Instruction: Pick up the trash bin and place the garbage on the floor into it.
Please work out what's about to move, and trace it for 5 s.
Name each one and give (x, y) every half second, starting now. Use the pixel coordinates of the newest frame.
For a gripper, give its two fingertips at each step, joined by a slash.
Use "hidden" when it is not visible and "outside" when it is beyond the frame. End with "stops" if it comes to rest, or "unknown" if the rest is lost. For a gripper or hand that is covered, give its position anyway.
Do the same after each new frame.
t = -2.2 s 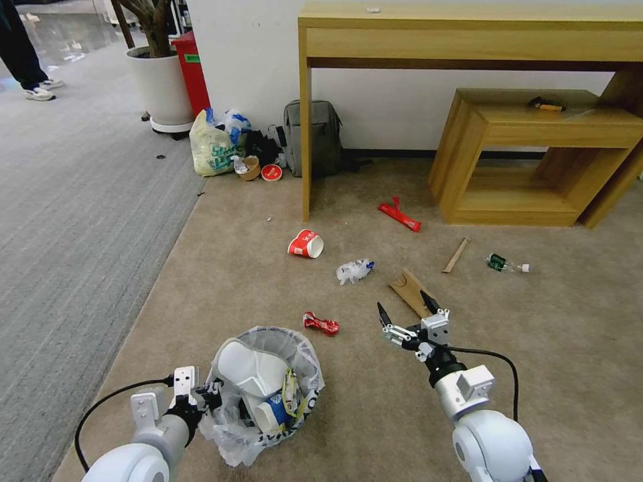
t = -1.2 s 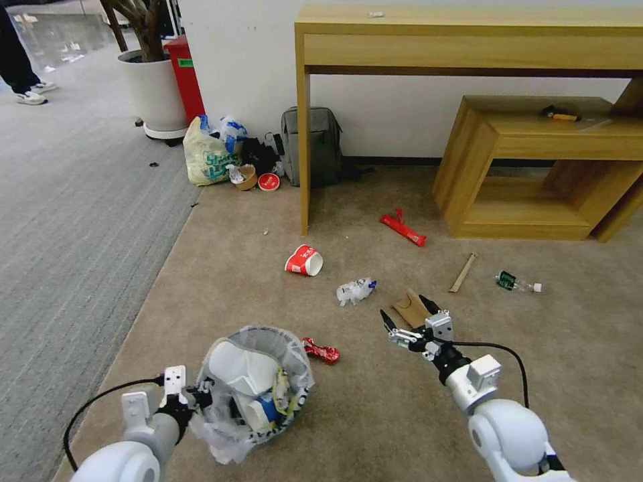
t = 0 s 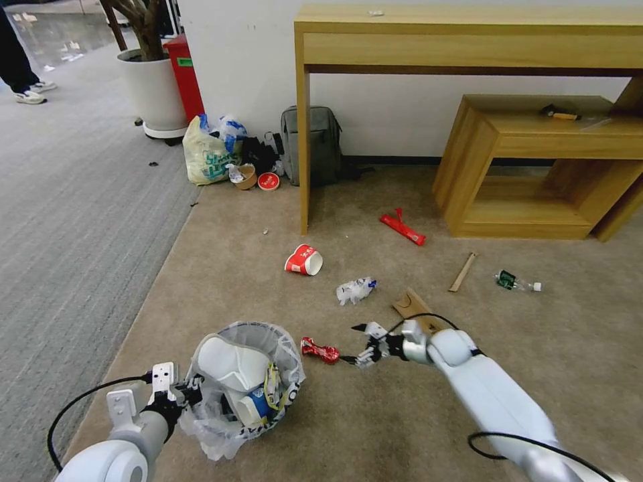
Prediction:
trash bin with plastic liner: (245, 385) (247, 383) (248, 382) (249, 382) (249, 382) (249, 382) (252, 381) (258, 381) stops
crushed red can: (320, 350) (320, 350) (320, 350) (320, 351) (320, 352) (321, 344) (321, 302) (302, 242) (272, 285) (248, 320) (248, 326)
robot's left gripper: (204, 372)/(205, 372) (206, 371)/(207, 371) (207, 370)/(207, 370) (208, 370)/(208, 370) (209, 370)/(209, 370) (209, 370)/(209, 370) (213, 369)/(213, 369) (220, 368)/(220, 368) stops
robot's right gripper: (354, 329)/(342, 358) (335, 334)/(324, 362) (331, 340)/(320, 368) (326, 346)/(318, 364) (324, 354)/(322, 359) (324, 347)/(322, 352) (332, 300)/(328, 305) (301, 246)/(297, 252) (245, 298)/(241, 306) (256, 320)/(251, 332) (263, 309)/(248, 344)

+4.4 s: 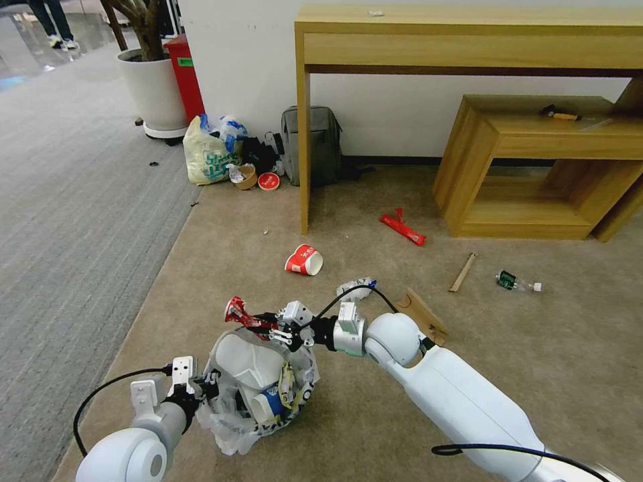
crushed red can: (248, 319) (248, 325) (248, 330) (248, 335) stops
brown paper bag: (420, 316) (420, 316) (420, 316) (420, 316) (420, 316) (420, 316) (422, 327) (426, 339) (429, 353) (434, 367) (436, 373)
crumpled clear plastic bottle: (356, 291) (356, 291) (356, 291) (356, 291) (356, 291) (356, 291) (356, 299) (358, 308) (359, 319) (361, 330) (362, 336)
red paper cup: (303, 261) (303, 261) (303, 261) (303, 261) (303, 261) (303, 261) (303, 268) (304, 276) (303, 284) (304, 293) (304, 298)
robot's right gripper: (254, 321)/(251, 328) (260, 314)/(248, 344) (280, 292)/(260, 332) (337, 274)/(307, 300) (399, 280)/(363, 295) (421, 278)/(383, 289) (417, 279)/(380, 291) (416, 279)/(379, 290) (415, 279)/(378, 290) (415, 280)/(378, 291) (420, 282)/(384, 294)

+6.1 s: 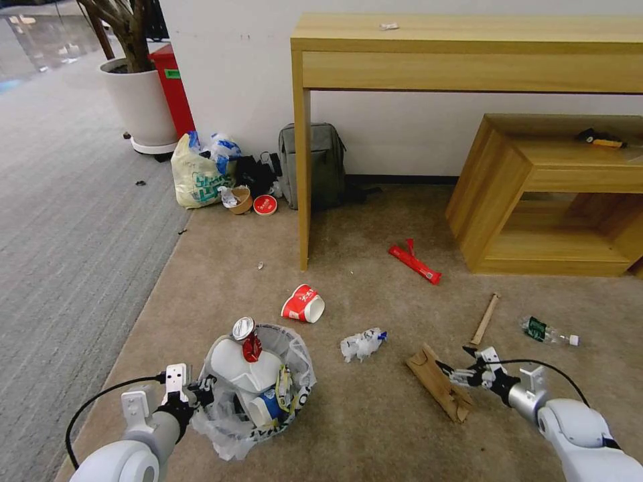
brown paper bag: (439, 383) (439, 383) (438, 383) (424, 348) (403, 290) (362, 286) (307, 317) (252, 347) (253, 359) (254, 370) (254, 374)
robot's right gripper: (467, 355)/(440, 368) (456, 371)/(435, 379) (440, 372)/(435, 374) (444, 360)/(444, 360) (433, 283)/(432, 283) (320, 257)/(320, 258) (243, 303)/(243, 303) (255, 329)/(252, 335) (277, 297)/(258, 321) (358, 275)/(329, 296) (376, 308)/(356, 329)

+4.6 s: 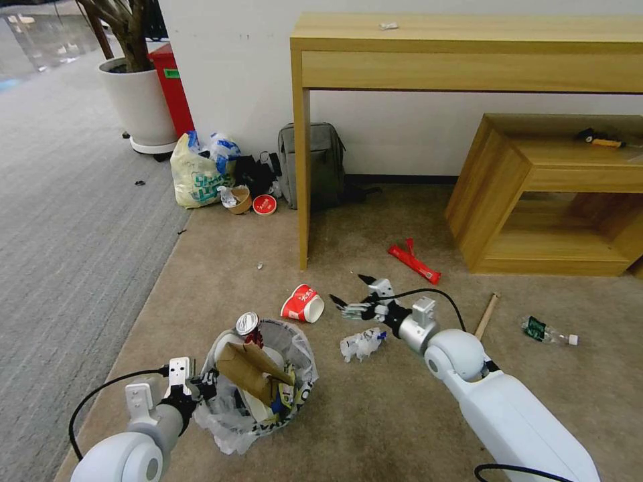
trash bin with plastic liner: (258, 382) (258, 384) (258, 386) (257, 388) (257, 387) (257, 385) (256, 384) (259, 381) (261, 372) (260, 369) (257, 368)
crumpled clear plastic bottle: (363, 344) (363, 344) (363, 344) (363, 344) (362, 344) (363, 338) (365, 312) (341, 259) (277, 286) (260, 324) (266, 348)
robot's right gripper: (367, 281)/(339, 300) (379, 311)/(361, 333) (369, 322)/(356, 347) (371, 335)/(361, 362) (372, 337)/(363, 355) (369, 343)/(368, 346) (368, 328)/(368, 328) (355, 258)/(355, 258) (284, 295)/(284, 296) (268, 332)/(268, 332) (275, 352)/(275, 352)

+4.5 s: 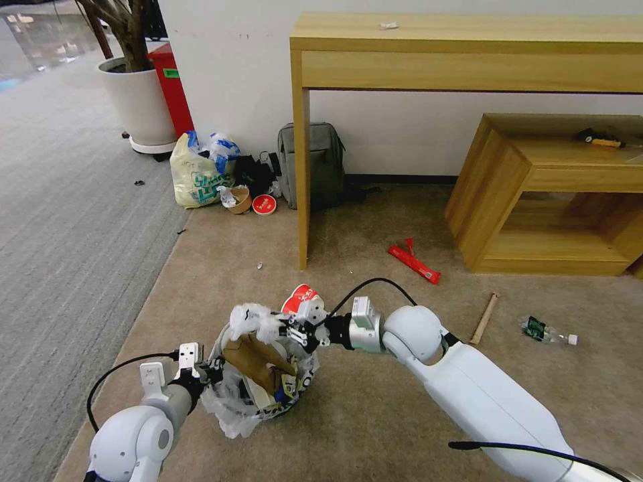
crumpled clear plastic bottle: (260, 324) (266, 348) (267, 349) (268, 350) (268, 348) (274, 364) (277, 380) stops
red paper cup: (302, 304) (302, 304) (302, 304) (302, 304) (302, 304) (302, 304) (302, 304) (302, 304) (302, 304) (301, 310) (302, 317)
robot's right gripper: (268, 332)/(268, 332) (275, 352)/(275, 352) (276, 348)/(275, 360) (281, 324)/(277, 363) (295, 304)/(287, 347) (313, 286)/(299, 326) (356, 261)/(326, 284) (415, 277)/(380, 290) (414, 276)/(378, 288) (410, 278)/(374, 291) (403, 278)/(368, 292)

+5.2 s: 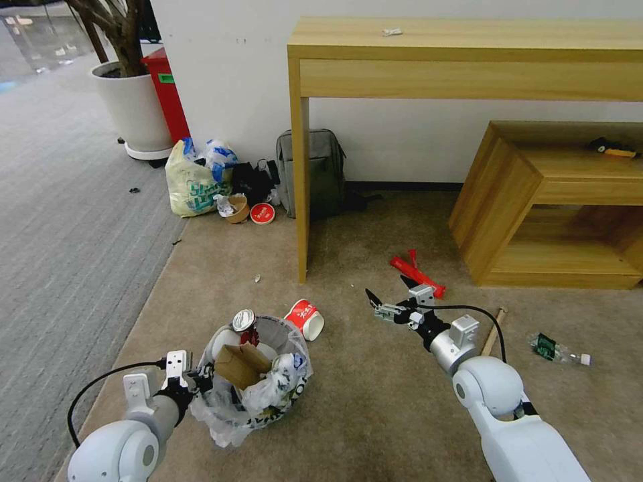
trash bin with plastic liner: (252, 376) (252, 376) (246, 373) (234, 366) (231, 365) (235, 367) (233, 363) (227, 358) stops
crushed red can: (246, 330) (245, 330) (241, 328) (230, 322) (228, 320) (232, 322) (230, 318) (223, 315) stops
brown paper bag: (250, 372) (249, 372) (243, 369) (231, 362) (228, 361) (232, 363) (230, 359) (224, 354) stops
crumpled clear plastic bottle: (274, 384) (274, 384) (268, 381) (256, 374) (253, 373) (256, 375) (255, 372) (249, 366) stops
red paper cup: (302, 320) (303, 332) stops
robot's left gripper: (216, 361)/(216, 361) (217, 362)/(217, 362) (206, 359)/(206, 359) (193, 349)/(193, 349) (200, 352)/(200, 352) (200, 352)/(200, 352) (198, 348)/(198, 348) stops
robot's right gripper: (401, 277)/(367, 291) (397, 280)/(363, 294) (395, 298)/(367, 318) (372, 327)/(353, 353) (358, 324)/(335, 341) (344, 323)/(318, 327) (336, 334)/(307, 328) (321, 344)/(292, 335) (316, 345)/(287, 335) (313, 347)/(292, 340) (307, 344)/(301, 342)

